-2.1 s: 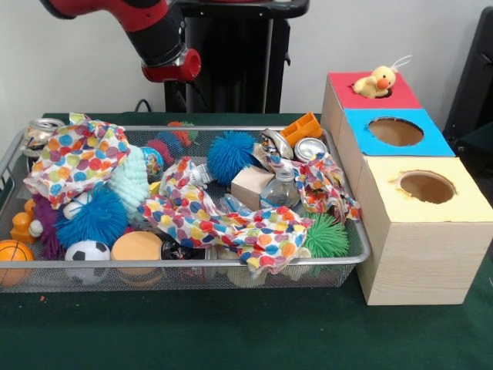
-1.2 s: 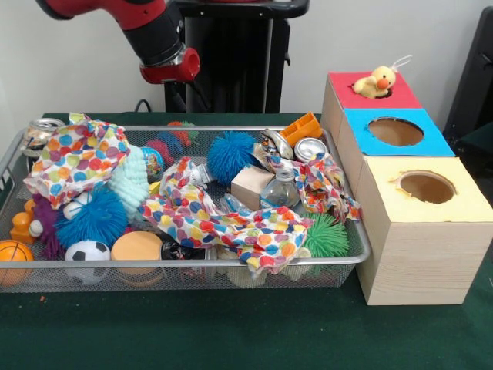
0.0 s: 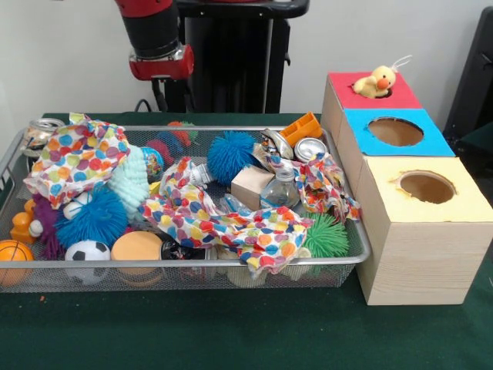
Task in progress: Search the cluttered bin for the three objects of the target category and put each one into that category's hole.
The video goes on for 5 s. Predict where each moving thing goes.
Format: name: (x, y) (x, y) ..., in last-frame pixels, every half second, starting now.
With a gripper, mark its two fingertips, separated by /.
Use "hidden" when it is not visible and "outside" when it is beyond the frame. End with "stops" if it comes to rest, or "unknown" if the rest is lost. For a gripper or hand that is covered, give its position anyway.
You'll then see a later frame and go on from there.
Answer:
gripper: (183, 109)/(162, 110) (171, 106)/(149, 105) (188, 109)/(166, 110) (201, 119)/(180, 119) (196, 118)/(175, 118) (186, 120)/(166, 119) (178, 126)/(158, 124) (181, 132)/(161, 131) (187, 135)/(167, 134) (190, 144)/(173, 143) (178, 146)/(178, 146)

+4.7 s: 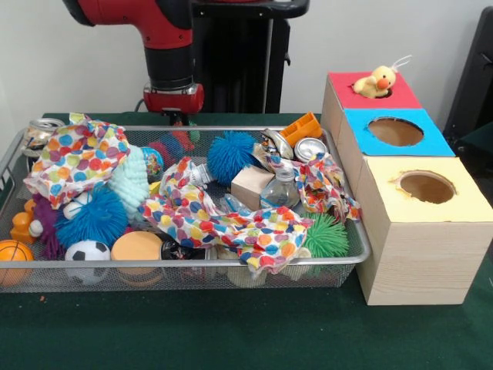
multicolored spiky caterpillar toy: (174, 143) (173, 143) (159, 136) (137, 111) (129, 101) (136, 81) (139, 75) (136, 93) (129, 113) (120, 125) (105, 136)
crumpled polka-dot paper: (78, 159) (78, 159) (78, 159) (78, 159) (78, 159) (78, 159) (78, 159) (78, 159) (76, 159) (70, 160) (58, 167)
gripper: (182, 145)/(178, 145) (178, 146)/(178, 146) (161, 132)/(161, 132) (140, 107)/(140, 107) (133, 95)/(133, 95) (142, 70)/(142, 70) (146, 64)/(146, 64) (142, 83)/(142, 83) (136, 110)/(136, 110) (127, 123)/(127, 123) (110, 136)/(110, 136)

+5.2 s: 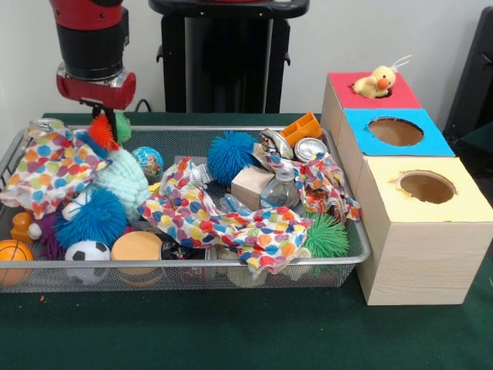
multicolored spiky caterpillar toy: (98, 140) (81, 150) (80, 157) (79, 166) (92, 175) (112, 179) (112, 174) (118, 170) (127, 173) (136, 172) (139, 170)
crumpled polka-dot paper: (52, 170) (39, 180) (35, 183) (34, 189) (36, 187) (44, 177) (47, 173) (51, 170) (56, 167) (59, 164) (60, 163)
mint green cloth: (121, 183) (114, 186) (112, 191) (112, 200) (116, 204) (118, 207) (117, 204) (116, 200) (114, 197) (114, 194) (115, 193)
gripper: (106, 139)/(106, 139) (87, 150)/(87, 150) (83, 158)/(83, 158) (91, 175)/(84, 174) (113, 190)/(86, 186) (137, 199)/(110, 196) (142, 191)/(116, 187) (144, 184)/(119, 179) (161, 187)/(136, 182) (194, 191)/(169, 186) (217, 194)/(192, 189)

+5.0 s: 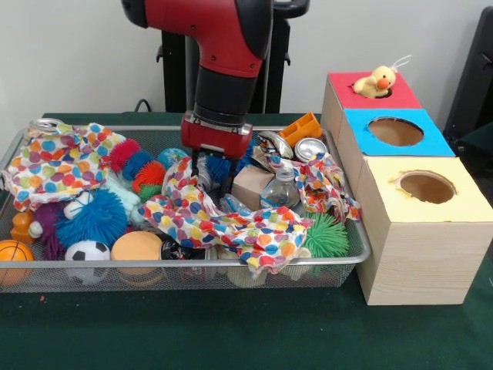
long polka-dot paper: (223, 220) (223, 220) (223, 220) (223, 221) (224, 223) (225, 228) (225, 230) (221, 229) (197, 221) (170, 200) (175, 191)
mint green cloth: (115, 193) (115, 193) (115, 193) (115, 193) (115, 193) (115, 193) (115, 191) (114, 186) (106, 180) (94, 171) (101, 166)
gripper: (217, 194)/(192, 189) (225, 189)/(199, 183) (213, 179)/(187, 173) (210, 182)/(183, 175) (220, 203)/(193, 197) (219, 222)/(192, 215) (207, 234)/(180, 227) (173, 237)/(171, 237) (151, 230)/(148, 230) (130, 193)/(128, 192) (136, 170)/(134, 169)

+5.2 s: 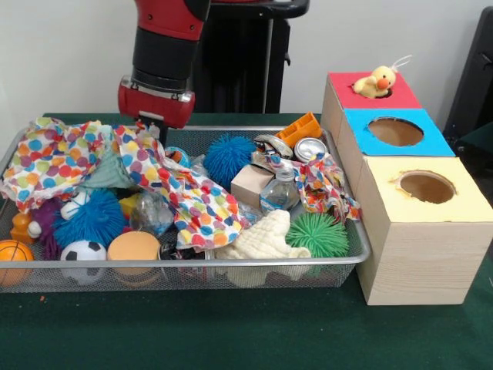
long polka-dot paper: (180, 187) (160, 171) (129, 149) (120, 139) (129, 135) (159, 114) (181, 97) (205, 97) (233, 104) (255, 105) (259, 106)
orange striped tiger toy: (169, 161) (161, 140) (136, 118) (130, 108) (141, 103) (190, 77) (230, 60) (260, 62) (295, 76) (319, 81) (324, 80)
mint green cloth: (106, 163) (101, 165) (97, 171) (98, 173) (103, 171) (119, 172) stops
gripper: (146, 164)/(144, 163) (145, 144)/(143, 143) (111, 114)/(109, 113) (96, 105)/(94, 104) (118, 104)/(116, 103) (181, 73)/(179, 72) (218, 57)/(216, 57) (252, 66)/(250, 66) (285, 85)/(283, 85) (311, 84)/(309, 84) (317, 84)/(315, 84)

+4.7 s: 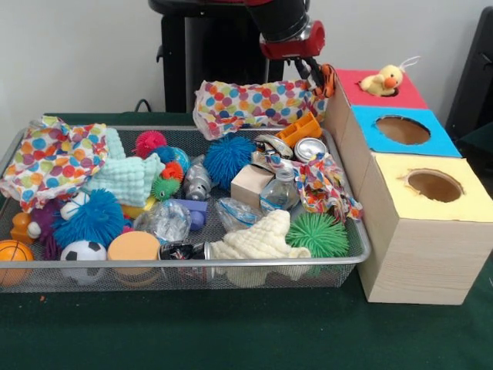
long polka-dot paper: (258, 106) (260, 106) (255, 105) (250, 103) (241, 101) (236, 97) (249, 95) (262, 94) (276, 99) (293, 99) (322, 97)
orange striped tiger toy: (323, 81) (325, 80) (321, 80) (312, 75) (301, 68) (295, 62) (310, 58) (333, 55) (345, 52) (357, 51) (377, 47)
gripper: (314, 84)/(312, 84) (317, 84)/(315, 84) (314, 81)/(312, 81) (301, 77)/(299, 77) (288, 69)/(287, 69) (281, 63)/(279, 63) (295, 59)/(293, 59) (319, 55)/(317, 55) (334, 54)/(331, 54) (343, 53)/(341, 53) (363, 50)/(361, 50)

